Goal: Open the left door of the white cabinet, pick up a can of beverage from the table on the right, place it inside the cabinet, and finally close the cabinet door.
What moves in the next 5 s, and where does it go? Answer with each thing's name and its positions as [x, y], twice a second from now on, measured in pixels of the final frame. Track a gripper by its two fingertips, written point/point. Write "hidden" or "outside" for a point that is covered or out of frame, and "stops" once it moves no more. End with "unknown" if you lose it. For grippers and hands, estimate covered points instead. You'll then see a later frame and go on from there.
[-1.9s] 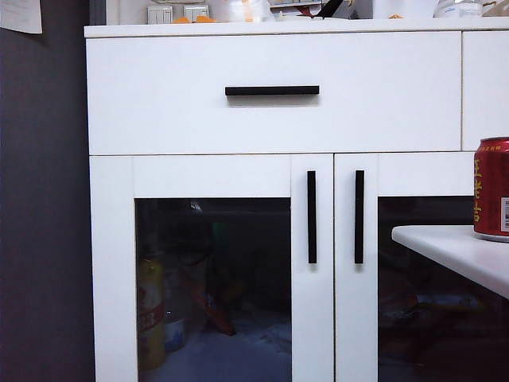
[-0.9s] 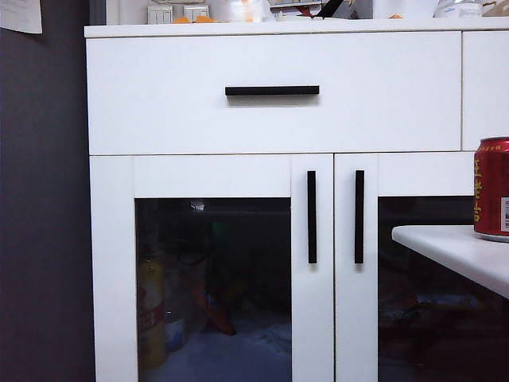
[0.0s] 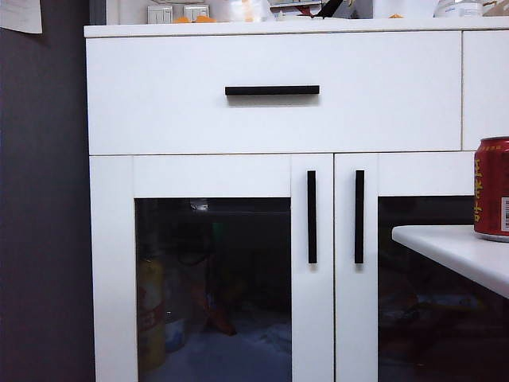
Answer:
robot's left gripper: outside outside [196, 73]/[243, 39] [240, 123]/[288, 99] [283, 179]/[334, 165] [302, 195]/[351, 183] [296, 192]/[330, 186] [322, 187]/[327, 186] [315, 185]/[319, 185] [306, 185]/[310, 185] [306, 187]/[310, 187]

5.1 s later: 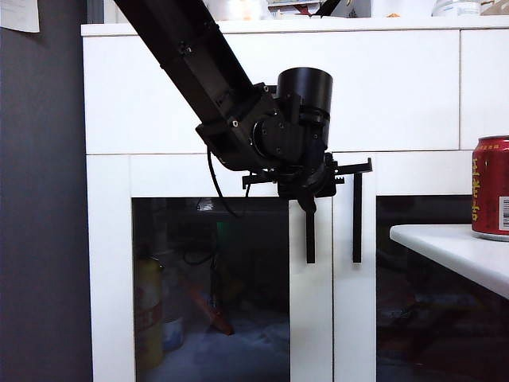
robot's left gripper: [305, 187]/[310, 187] [306, 188]/[311, 188] [305, 191]/[310, 191] [286, 198]/[288, 198] [289, 183]/[292, 183] [289, 184]/[291, 183] [300, 187]/[303, 186] [295, 189]/[341, 181] [310, 203]/[354, 199] [318, 200]/[320, 200] [317, 199]/[320, 199]
robot's right gripper: outside outside outside/[441, 22] [366, 59]/[411, 78] [378, 19]/[424, 40] [384, 14]/[431, 32] [390, 23]/[438, 38] [388, 80]/[433, 104] [384, 73]/[428, 98] [384, 73]/[428, 98] [384, 66]/[427, 90]

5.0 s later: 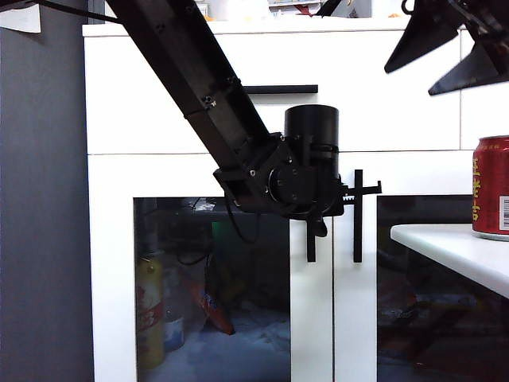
robot's left gripper: [318, 199]/[320, 199] [295, 199]/[348, 202] [294, 194]/[334, 193] [301, 196]/[329, 194] [312, 195]/[318, 195] [312, 196]/[318, 195] [314, 197]/[319, 196] [314, 196]/[320, 195] [318, 199]/[323, 198] [307, 203]/[313, 203] [302, 201]/[308, 201]
robot's right gripper: [385, 68]/[428, 92] [388, 65]/[433, 86] [388, 65]/[433, 86] [388, 66]/[433, 86] [388, 65]/[433, 86] [386, 42]/[431, 63] [388, 36]/[433, 59] [388, 36]/[433, 59] [389, 39]/[434, 62] [374, 53]/[416, 76] [361, 119]/[362, 119]

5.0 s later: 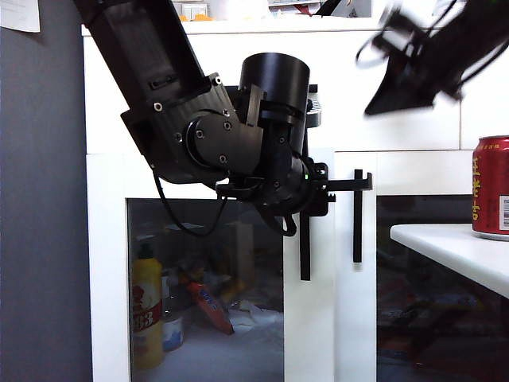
white cabinet door with glass panel: [211, 267] [209, 265] [202, 264] [190, 262] [169, 261] [169, 261] [165, 261] [127, 259] [54, 262] stops
robot's left gripper: [302, 202]/[308, 202] [300, 199]/[306, 199] [279, 202]/[286, 203] [235, 201]/[242, 201] [186, 191]/[193, 192] [188, 187]/[195, 188] [144, 92]/[214, 82] outside outside outside outside
robot's right gripper: [363, 113]/[364, 114] [330, 171]/[331, 172] [301, 164]/[302, 165] [269, 163]/[270, 165] [219, 154]/[220, 156] [220, 155]/[221, 157] [222, 155]/[223, 157] [154, 144]/[155, 146] outside outside outside

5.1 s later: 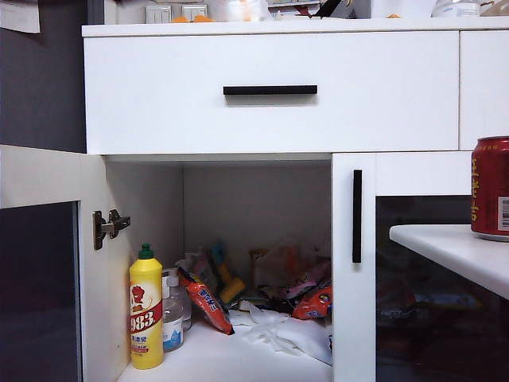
red beverage can: [496, 189] [496, 189] [496, 189] [496, 189] [496, 189] [496, 189] [495, 189] [427, 104] [341, 112] [261, 200] [185, 207]
robot's left gripper: outside [226, 13]/outside [220, 40]/outside [214, 58]/outside [209, 65]/[276, 9] [209, 66]/[275, 10] [209, 66]/[275, 11] [186, 28]/outside [92, 6]/outside [71, 21]/outside [59, 35]/outside
robot's right gripper: outside [504, 92]/outside [501, 144]/outside [468, 162]/outside [463, 163]/outside [462, 170]/outside [473, 169]/outside [420, 74]/[465, 79] [317, 26]/[356, 38] [236, 174]/[274, 177] [168, 180]/[203, 182]

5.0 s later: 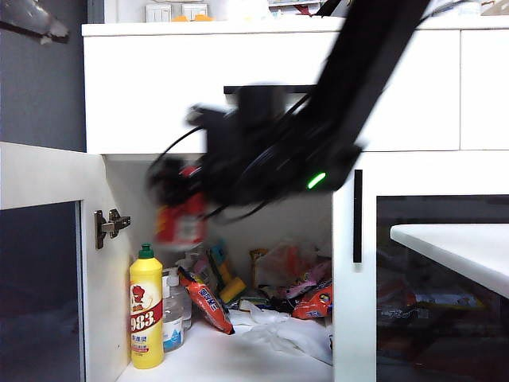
red beverage can: [182, 207] [172, 244] [197, 262] [209, 258] [211, 259] [208, 259] [211, 275] [226, 344] [239, 348] stops
robot's left gripper: [59, 35]/outside outside outside outside outside outside outside outside outside stops
robot's right gripper: [165, 181]/[200, 184] [155, 221]/[189, 221] [180, 237]/[211, 236] [194, 237]/[225, 238] [194, 238]/[225, 239] [189, 240]/[220, 237] [189, 239]/[221, 237] [188, 225]/[233, 226] [163, 221]/[210, 224] [138, 225]/[188, 223] [152, 255]/[203, 242]

